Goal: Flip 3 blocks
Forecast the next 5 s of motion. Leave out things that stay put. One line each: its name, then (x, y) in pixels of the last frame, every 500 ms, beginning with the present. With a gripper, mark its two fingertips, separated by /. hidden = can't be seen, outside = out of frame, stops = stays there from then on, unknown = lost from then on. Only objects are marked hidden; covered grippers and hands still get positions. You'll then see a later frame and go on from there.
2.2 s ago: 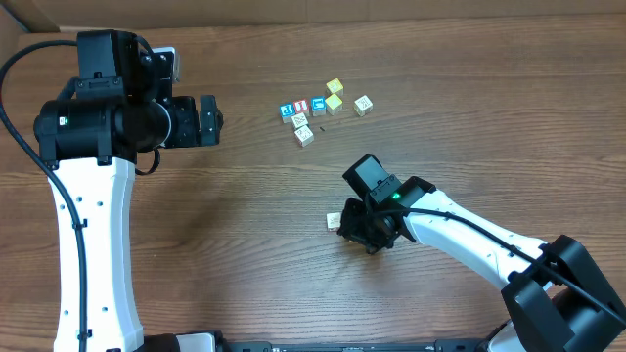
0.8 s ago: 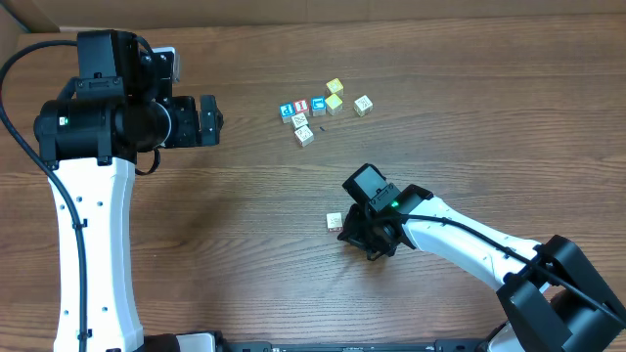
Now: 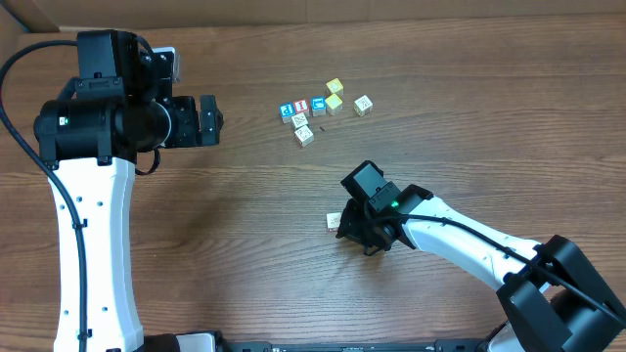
robot's right gripper: (349, 233)/(349, 233) (352, 209)/(352, 209) (367, 206)/(367, 206) (359, 208)/(359, 208) (365, 210)/(365, 210) (358, 213)/(358, 213) (378, 196)/(378, 196) (372, 179)/(372, 179) (370, 174)/(371, 174) (358, 161)/(388, 163) (359, 157)/(399, 160)

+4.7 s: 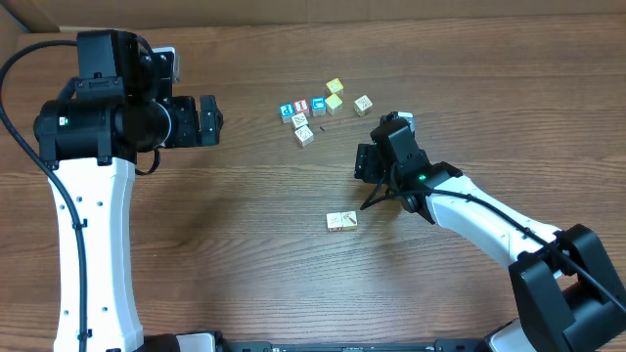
robot's left gripper: (161, 125)/(217, 120) (161, 125)/(217, 120) (161, 125)/(217, 120) (161, 125)/(217, 120) (195, 92)/(244, 83) (329, 133)/(371, 132) (358, 101)/(381, 92) (311, 121)/(327, 112) (277, 91)/(304, 87) (267, 104)/(291, 105) (265, 100)/(282, 101)
robot's right gripper: (360, 155)/(393, 157) (359, 162)/(403, 165) (348, 112)/(380, 107) (386, 105)/(432, 105) (496, 98)/(541, 117) (511, 98)/(556, 120) stops

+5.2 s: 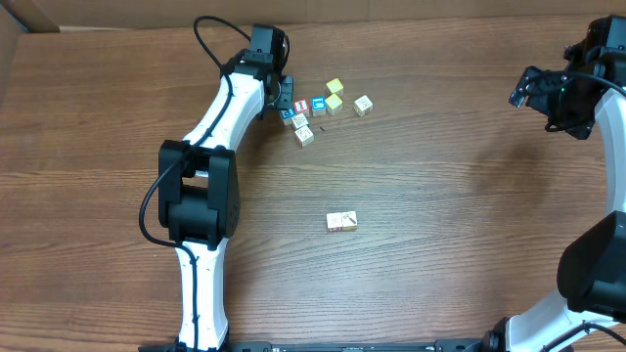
blue letter block: (288, 115) (289, 122) (289, 126) (289, 126) (289, 126) (289, 126) (289, 127) (280, 128) hidden (291, 211) (304, 226)
robot's left gripper: (266, 96)/(282, 97) (263, 123)/(278, 125) (262, 113)/(284, 114) (276, 134)/(298, 135) (280, 125)/(301, 125) (282, 126)/(296, 126) (283, 125)/(293, 125) (272, 123)/(282, 123) (264, 138)/(276, 137) (288, 215)/(296, 214) (298, 227)/(306, 225)

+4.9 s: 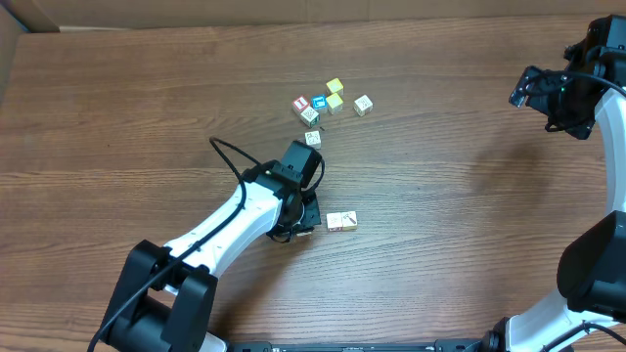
blue letter block: (304, 226) hidden (304, 226) (304, 226) (310, 225) (313, 224) (316, 224) stops
robot's left gripper: (298, 225)/(306, 223) (300, 226)/(311, 222) (298, 201)/(317, 196) (284, 227)/(284, 227) (297, 225)/(297, 225) (300, 222)/(301, 222) (303, 222)/(303, 222) (307, 222)/(307, 222) (294, 215)/(294, 215) (275, 199)/(275, 199) (267, 213)/(267, 213)
robot's right gripper: (511, 98)/(556, 120) (511, 98)/(556, 120) (511, 98)/(556, 120) (511, 98)/(556, 120) (511, 98)/(556, 120) (511, 98)/(556, 120) (511, 98)/(556, 120) (511, 98)/(556, 120) (512, 94)/(557, 116) (491, 125)/(495, 127) (411, 208)/(411, 208)

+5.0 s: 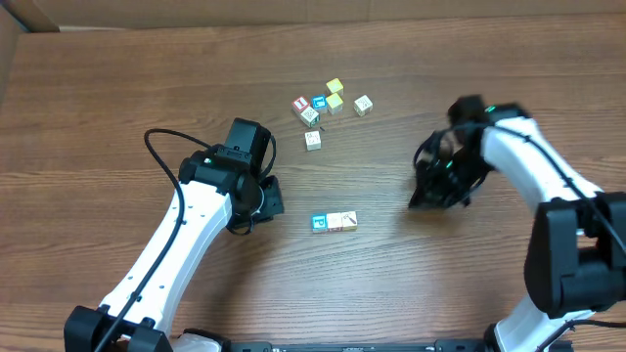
robot's left gripper: (267, 213)/(267, 213) (265, 215)/(265, 215) (287, 219)/(288, 219) (297, 225)/(298, 225) (299, 223)/(299, 223) (303, 222)/(303, 222) (304, 221)/(304, 221) (308, 224)/(308, 224) (308, 218)/(308, 218) (304, 217)/(304, 217) (298, 223)/(298, 223)
robot's right gripper: (411, 208)/(411, 208) (417, 200)/(417, 200) (401, 207)/(405, 208) (377, 215)/(377, 215) (363, 222)/(363, 222) (359, 220)/(359, 220) (359, 220)/(359, 220) (359, 221)/(359, 221) (357, 221)/(357, 221) (353, 216)/(353, 216) (352, 218)/(352, 218)

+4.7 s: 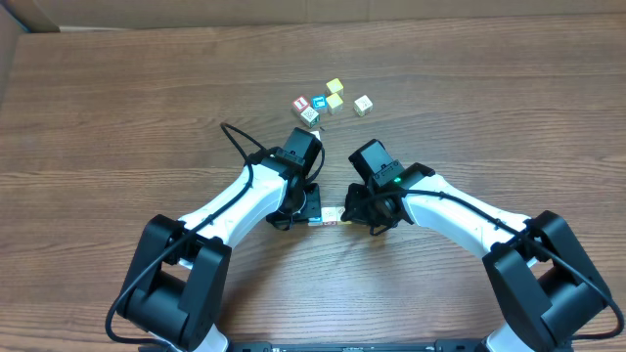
cream block with hammer picture: (344, 216) (343, 217) (342, 218) (341, 218) (341, 218) (341, 218) (341, 218) (341, 218) (340, 218) (337, 221) (329, 225)
blue letter block: (315, 217) (313, 218) (311, 219) (311, 219) (311, 219) (311, 219) (311, 219) (311, 219) (311, 214) (314, 204) (315, 199)
robot's left gripper: (304, 217)/(304, 217) (290, 211)/(290, 211) (261, 183)/(261, 183) (279, 214)/(279, 214) (289, 217)/(289, 217) (297, 219)/(297, 219) (299, 218)/(299, 218) (300, 219)/(300, 219) (300, 215)/(300, 215) (304, 197)/(304, 197) (306, 189)/(306, 189)
robot's right gripper: (353, 215)/(353, 215) (355, 214)/(356, 214) (375, 195)/(375, 195) (363, 211)/(363, 211) (357, 212)/(357, 212) (354, 215)/(355, 215) (353, 215)/(353, 215) (351, 215)/(351, 215) (350, 215)/(351, 215) (348, 222)/(348, 222) (329, 237)/(329, 237)

